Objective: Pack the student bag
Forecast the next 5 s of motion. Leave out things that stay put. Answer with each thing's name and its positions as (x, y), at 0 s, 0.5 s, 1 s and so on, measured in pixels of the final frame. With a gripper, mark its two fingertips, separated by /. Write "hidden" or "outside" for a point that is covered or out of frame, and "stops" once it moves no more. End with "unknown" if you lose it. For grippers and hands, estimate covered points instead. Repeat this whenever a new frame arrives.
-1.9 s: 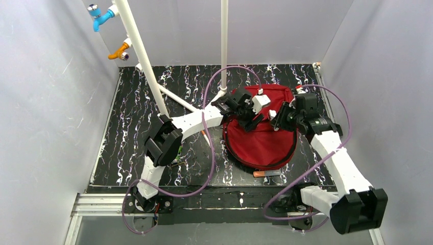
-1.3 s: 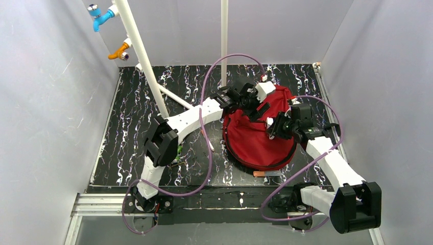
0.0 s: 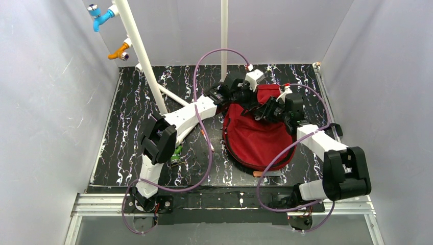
orange and grey highlighter: (267, 174) (267, 174) (267, 174) (267, 174) (267, 174) (267, 174) (268, 175) (258, 175) (262, 129) hidden hidden
left gripper: (251, 110)/(246, 109) (248, 103)/(244, 102) (251, 112)/(243, 111) (250, 151)/(246, 144) (252, 182)/(252, 170) (262, 181)/(262, 170) (260, 180)/(260, 172) (249, 178)/(249, 171) (257, 136)/(253, 132) (260, 132)/(256, 130) (266, 121)/(261, 118)
right gripper: (259, 120)/(256, 113) (247, 114)/(244, 108) (268, 133)/(262, 127) (282, 132)/(274, 126) (293, 130)/(282, 125) (294, 131)/(284, 127) stops

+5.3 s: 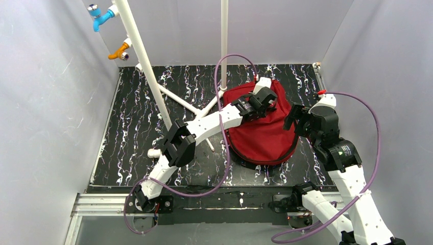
white pen with orange cap: (208, 141) (208, 141) hidden hidden (208, 141) (208, 141) hidden hidden (247, 127) (259, 123) (254, 114)
left gripper: (269, 114)/(265, 111) (269, 118)/(262, 116) (238, 138)/(238, 128) (206, 152)/(213, 136) (180, 152)/(191, 133) (164, 153)/(175, 131) (166, 152)/(176, 130) (176, 151)/(186, 130) (184, 150)/(194, 130) stops
right gripper: (295, 133)/(285, 129) (295, 133)/(284, 129) (286, 131)/(274, 127) (262, 132)/(252, 127) (225, 143)/(225, 137) (207, 153)/(213, 148) (208, 152)/(212, 149) (227, 142)/(231, 139) (251, 135)/(255, 133) (261, 129)/(265, 127) (257, 118)/(261, 117)

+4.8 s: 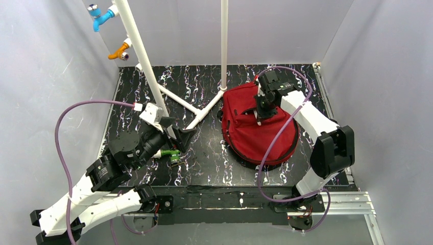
left gripper: (185, 150)/(196, 131) (187, 151)/(198, 132) (197, 153)/(207, 135) (216, 157)/(222, 140) (220, 159)/(224, 142) (218, 160)/(222, 142) (228, 145)/(230, 132) (236, 131)/(239, 123) (234, 132)/(236, 125) stops
right gripper: (258, 120)/(262, 118) (255, 116)/(259, 115) (250, 113)/(254, 112) (241, 109)/(247, 108) (236, 111)/(242, 109) (234, 113)/(238, 112) (237, 109)/(243, 110) (241, 103)/(247, 107) (239, 111)/(244, 112) (238, 118)/(241, 118) (239, 117)/(243, 117)

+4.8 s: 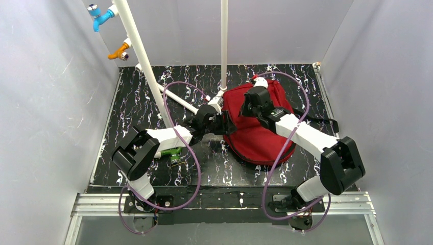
right gripper: (241, 116)/(244, 116) (235, 118)/(239, 119) (230, 121)/(234, 121) (233, 120)/(237, 121) (239, 119)/(242, 119) (236, 119)/(240, 119) (233, 120)/(236, 120) (231, 121)/(234, 121) (230, 124)/(233, 124) (230, 125)/(233, 124) (252, 119)/(255, 119)

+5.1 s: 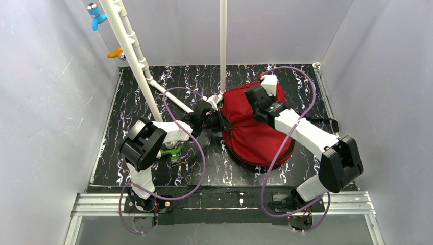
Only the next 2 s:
left gripper: (232, 129)/(233, 126) (233, 128)/(234, 125) (235, 127)/(236, 123) (207, 128)/(199, 108) (153, 119)/(130, 101)
right gripper: (256, 118)/(259, 118) (276, 111)/(281, 113) (274, 106)/(284, 109) (284, 101)/(297, 107) (315, 102)/(328, 111)

